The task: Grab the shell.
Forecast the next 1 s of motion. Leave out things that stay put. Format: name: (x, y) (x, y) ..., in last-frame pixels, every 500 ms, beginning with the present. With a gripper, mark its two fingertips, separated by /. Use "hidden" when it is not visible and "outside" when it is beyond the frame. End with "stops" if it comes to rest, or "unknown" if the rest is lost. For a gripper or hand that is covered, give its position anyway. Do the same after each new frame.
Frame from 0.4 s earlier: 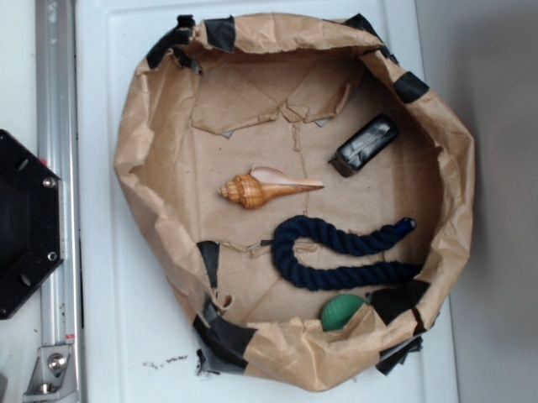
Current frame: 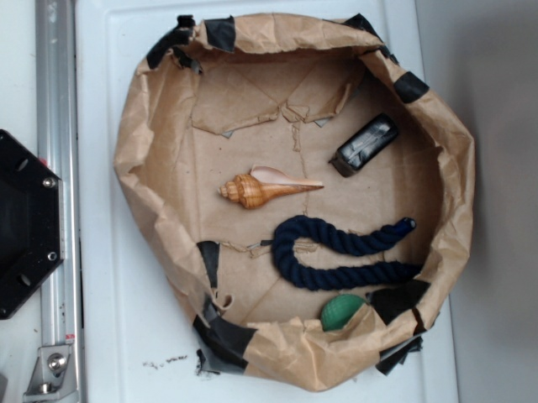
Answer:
black robot gripper: outside (177, 256)/(213, 126) (230, 227)/(305, 123)

